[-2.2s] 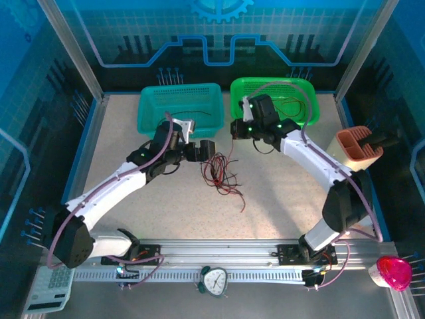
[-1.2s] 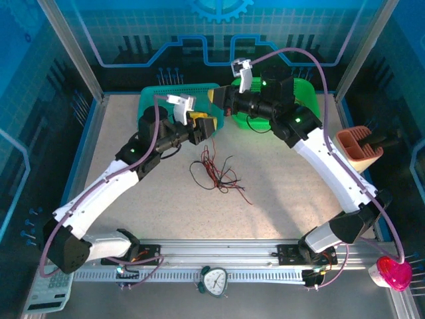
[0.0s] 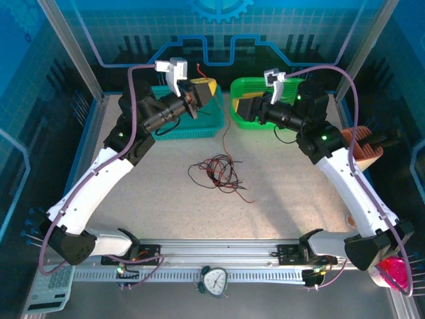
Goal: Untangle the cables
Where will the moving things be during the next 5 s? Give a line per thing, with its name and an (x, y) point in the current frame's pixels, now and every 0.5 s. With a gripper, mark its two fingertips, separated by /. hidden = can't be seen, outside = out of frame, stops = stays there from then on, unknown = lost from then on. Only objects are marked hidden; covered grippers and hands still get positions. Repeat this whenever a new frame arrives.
red cable: (219, 121) (221, 118) (223, 112) (233, 95) (248, 71) (254, 73) (256, 86) (257, 97) (256, 102) (256, 105) (257, 108)
robot's left gripper: (215, 82)/(215, 82) (216, 81)/(216, 81) (215, 78)/(219, 81) (197, 84)/(215, 93) (187, 99)/(207, 106) (188, 105)/(208, 112) (188, 107)/(208, 113) (192, 109)/(211, 114) stops
robot's right gripper: (234, 101)/(243, 97) (216, 108)/(224, 100) (217, 96)/(217, 96) (242, 46)/(243, 46) (260, 11)/(261, 11) (267, 17)/(268, 18) (269, 69)/(270, 69) (267, 94)/(268, 94) (268, 109)/(269, 109) (265, 111)/(273, 112) (266, 96)/(275, 97)

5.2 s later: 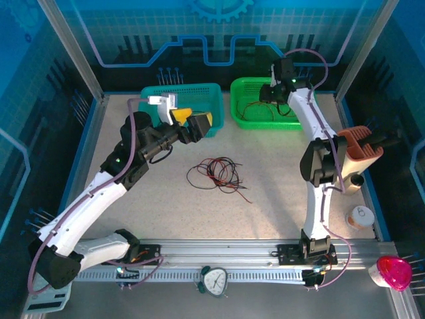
black cable: (223, 175) (223, 175) (223, 175) (223, 175) (223, 175) (223, 175) (222, 175) (222, 175) (222, 174) (219, 169) (211, 167)
red cable: (217, 173) (217, 173) (217, 173) (217, 173) (217, 173) (217, 173) (216, 173) (216, 173) (216, 173) (214, 170) (208, 169)
robot's left gripper: (191, 111)/(210, 115) (184, 145)/(205, 144) (181, 157)/(203, 154) (176, 170)/(198, 167) (178, 170)/(200, 166) (179, 169)/(201, 165) (180, 168)/(201, 165) (180, 168)/(201, 164) (179, 167)/(201, 163) (180, 165)/(202, 162) (190, 147)/(211, 145)
robot's right gripper: (262, 98)/(272, 99) (242, 153)/(250, 153) (239, 167)/(245, 167) (246, 177)/(251, 177) (247, 189)/(252, 188) (242, 188)/(248, 187) (239, 187)/(244, 185) (240, 187)/(245, 185) (241, 187)/(242, 187) (237, 168)/(238, 168) (227, 137)/(228, 137)

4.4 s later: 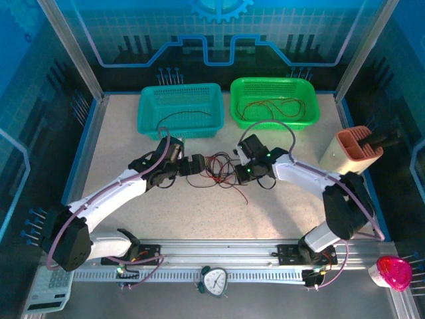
black cable: (221, 170) (212, 164) (207, 177) (205, 178) (205, 178) (205, 177) (205, 167) (207, 149) (204, 140) (201, 135) (202, 127)
red cable: (216, 171) (209, 167) (205, 175) (205, 176) (205, 176) (205, 176) (205, 176) stops
robot's left gripper: (179, 167)/(201, 163) (188, 150)/(209, 147) (194, 132)/(215, 134) (180, 138)/(202, 141) (174, 139)/(196, 138) (174, 139)/(196, 138) (174, 138)/(196, 138) (180, 124)/(201, 128) (186, 95)/(206, 103) (196, 76)/(211, 84) (209, 79)/(210, 80)
robot's right gripper: (239, 176)/(240, 176) (230, 145)/(230, 145) (223, 110)/(224, 110) (234, 170)/(242, 167) (218, 200)/(229, 196) (218, 203)/(219, 203) (218, 134)/(218, 134) (215, 89)/(216, 89) (215, 75)/(216, 75) (212, 79)/(213, 79) (211, 86)/(212, 86)

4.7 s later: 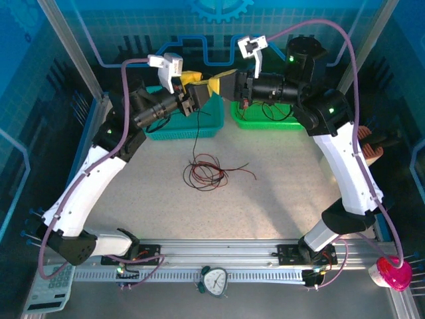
black cable: (200, 134) (204, 121) (208, 109) (212, 96) (200, 81) (186, 88) (180, 104) (183, 112) (188, 119) stops
robot's left gripper: (201, 75)/(212, 82) (211, 77)/(212, 77) (212, 43)/(213, 44) (210, 5)/(211, 5) outside (190, 28)/(190, 28) (176, 75)/(176, 75) (176, 97)/(177, 98) (172, 114)/(182, 117) (170, 105)/(184, 108) (185, 100)/(200, 103)
robot's right gripper: (210, 83)/(210, 83) (220, 84)/(220, 84) (245, 93)/(250, 91) (241, 125)/(248, 126) (238, 141)/(246, 140) (238, 142)/(246, 141) (234, 146)/(242, 145) (230, 150)/(240, 148) (233, 148)/(242, 147) (235, 150)/(245, 148) (240, 156)/(250, 155)

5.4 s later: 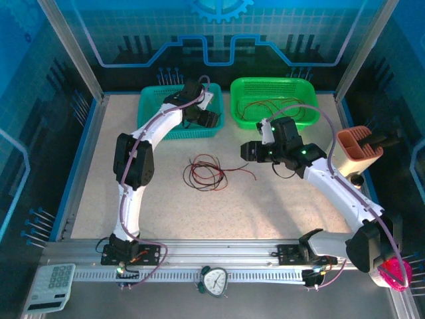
black cable: (188, 119) (188, 119) (187, 119) (183, 119) (180, 119) stops
red cable: (218, 170) (218, 170) (218, 170) (218, 170) (218, 170) (218, 170) (218, 170) (218, 170) (218, 170) (218, 166) (217, 145)
robot's left gripper: (200, 117)/(213, 122) (204, 117)/(215, 120) (211, 119)/(212, 120) (205, 119)/(206, 119) (199, 120)/(200, 120) (184, 97)/(198, 98) (176, 124)/(193, 122) (175, 123)/(193, 121) (175, 123)/(193, 120) (174, 120)/(193, 118) (175, 116)/(194, 115)
robot's right gripper: (242, 151)/(252, 151) (244, 145)/(254, 145) (247, 142)/(257, 143) (247, 142)/(257, 143) (247, 143)/(257, 143) (249, 168)/(260, 170) (247, 172)/(256, 170) (249, 174)/(257, 172) (251, 177)/(258, 176) (252, 171)/(253, 171) (240, 115)/(241, 115)

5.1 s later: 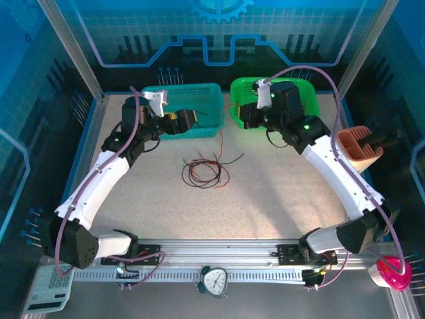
red cable: (216, 142) (207, 112) (213, 105) (238, 88) (254, 81) (255, 91) (256, 100) (258, 106) stops
robot's left gripper: (175, 116)/(194, 114) (191, 109)/(209, 112) (196, 108)/(213, 112) (195, 108)/(213, 112) (194, 107)/(212, 112) (193, 108)/(211, 112) (191, 108)/(210, 113) (191, 108)/(210, 113) (193, 109)/(211, 114) (188, 125)/(208, 127) (164, 128)/(184, 123)
robot's right gripper: (240, 111)/(240, 111) (240, 85)/(241, 85) (247, 76)/(248, 75) (270, 53)/(271, 53) (294, 43)/(295, 43) (287, 65)/(287, 65) (273, 85)/(274, 85) (279, 97)/(280, 97) (275, 96)/(285, 100) (253, 98)/(263, 101) (215, 153)/(225, 150)

